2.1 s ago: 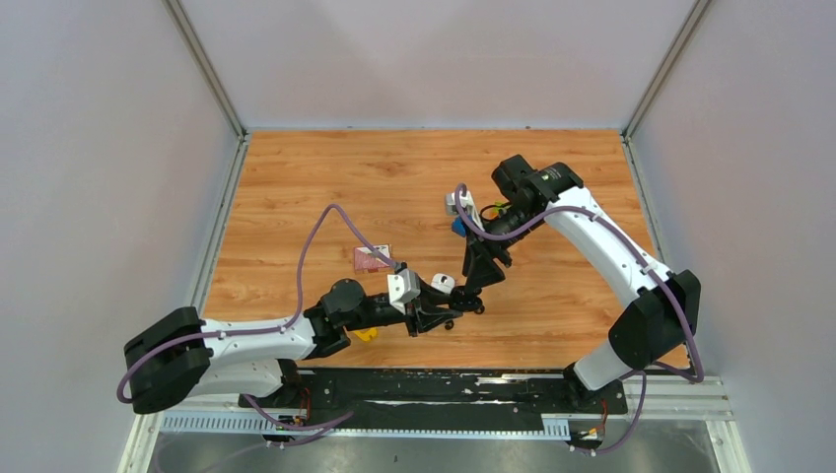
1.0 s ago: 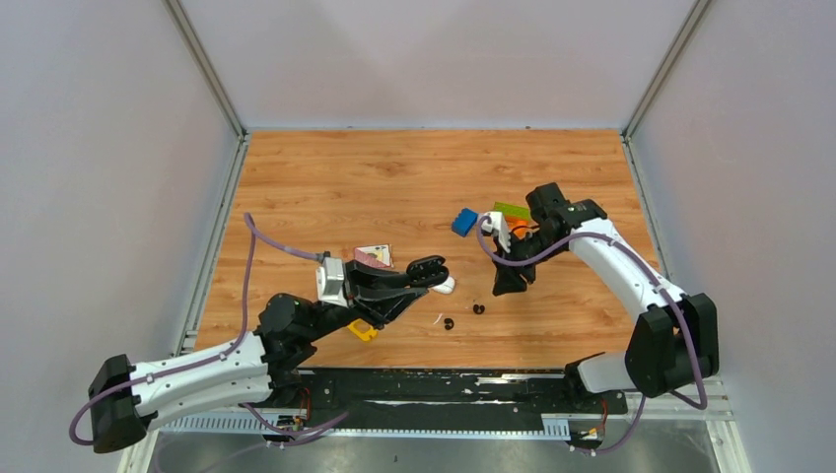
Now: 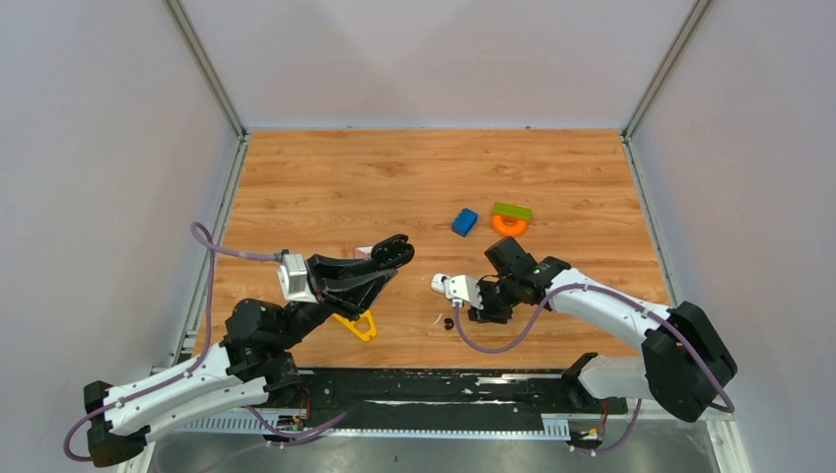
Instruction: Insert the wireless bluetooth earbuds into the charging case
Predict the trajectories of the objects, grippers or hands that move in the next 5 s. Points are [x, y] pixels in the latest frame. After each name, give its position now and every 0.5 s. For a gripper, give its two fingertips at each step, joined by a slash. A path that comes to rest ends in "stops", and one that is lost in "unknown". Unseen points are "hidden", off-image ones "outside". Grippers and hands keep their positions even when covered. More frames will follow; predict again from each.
black charging case: [393, 251] [393, 251] [393, 251] [406, 260] [419, 273] [431, 290] stops
robot's left gripper: [392, 259]/[397, 267] [392, 259]/[397, 267] [392, 259]/[397, 267] [394, 261]/[398, 269] [418, 281]/[422, 289] [426, 295]/[429, 304] stops
robot's right gripper: [478, 322]/[476, 310] [478, 320]/[477, 309] [476, 310]/[475, 301] [478, 305]/[478, 302] [482, 273]/[481, 269] [463, 292]/[461, 288] [452, 301]/[450, 298] [451, 295]/[449, 291] [450, 295]/[449, 291] [447, 296]/[446, 292] [449, 299]/[443, 287]

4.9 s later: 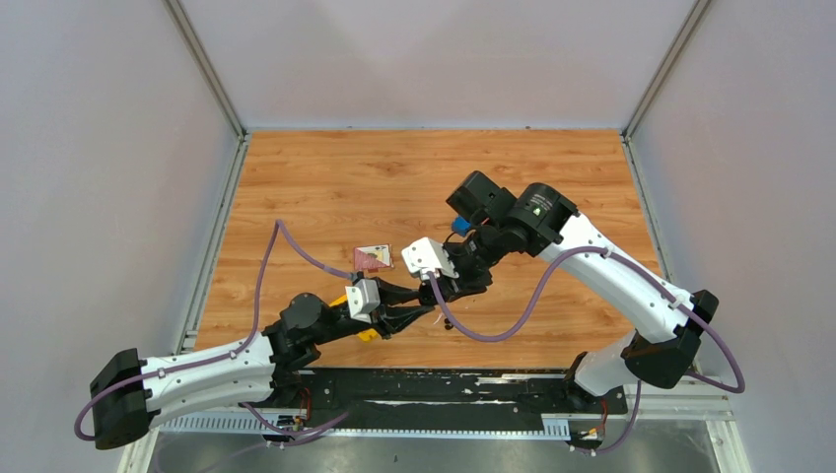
black charging case: [434, 293] [434, 287] [399, 260] [379, 249] [375, 248] [362, 248] [360, 250] [359, 252] [359, 253] [362, 254] [372, 259]
robot's left gripper: [432, 296]/[434, 305] [429, 292]/[432, 301] [397, 267]/[402, 275] [380, 258]/[385, 265] [375, 257]/[381, 264] [364, 256]/[370, 263] [363, 260]/[370, 266] [360, 260]/[367, 267] [361, 261]/[367, 268] [361, 262]/[367, 268] [372, 265]/[378, 272]
robot's right gripper: [449, 299]/[443, 287] [470, 296]/[464, 282] [479, 304]/[477, 297] [468, 311]/[470, 305] [481, 316]/[473, 308] [472, 324]/[464, 320] [462, 328]/[453, 325] [459, 327]/[450, 324] [452, 329]/[446, 327] [445, 327]/[442, 326] [430, 304]/[428, 303]

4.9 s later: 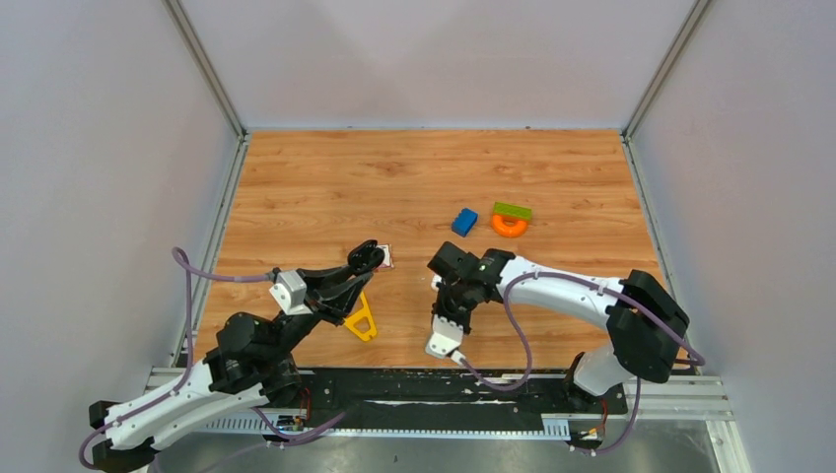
black charging case: [366, 256] [390, 269] [406, 283] [418, 296] [418, 299] [418, 300] [418, 301] [418, 301] [418, 300] [417, 300] [411, 290]
robot's left gripper: [366, 264]/[372, 270] [387, 272]/[393, 279] [410, 289]/[414, 298] [415, 299]/[418, 308] [416, 302]/[419, 312] [415, 302]/[418, 311] [416, 303]/[419, 312] [416, 303]/[419, 313] [415, 302]/[418, 311] [415, 302]/[418, 311] [407, 289]/[412, 297]
robot's right gripper: [437, 313]/[435, 312] [438, 332]/[437, 331] [426, 317]/[425, 315] [416, 298]/[415, 296] [413, 297]/[412, 295] [414, 300]/[413, 299] [414, 305]/[414, 303] [413, 306]/[412, 300] [423, 308]/[417, 292] [432, 320]/[421, 280] [438, 322]/[428, 282]

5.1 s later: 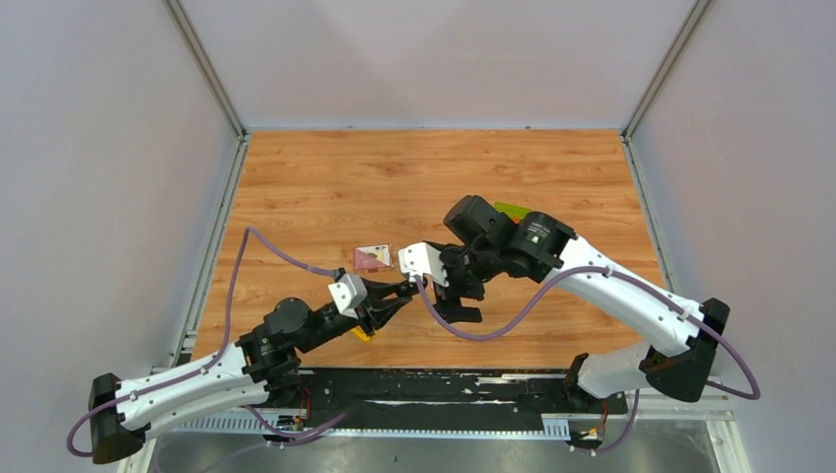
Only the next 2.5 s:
black charging case: [409, 287] [426, 295] [445, 308] [440, 311] stops
robot's left gripper: [408, 288]/[412, 296] [420, 297]/[425, 301] [442, 309]/[448, 310] [435, 310]/[445, 309] [398, 280]/[419, 282] [317, 224]/[355, 230]
robot's right gripper: [445, 320]/[438, 279] [485, 267]/[498, 234] [495, 274]/[509, 240] [497, 276]/[511, 243] [500, 264]/[523, 230] [508, 230]/[544, 216]

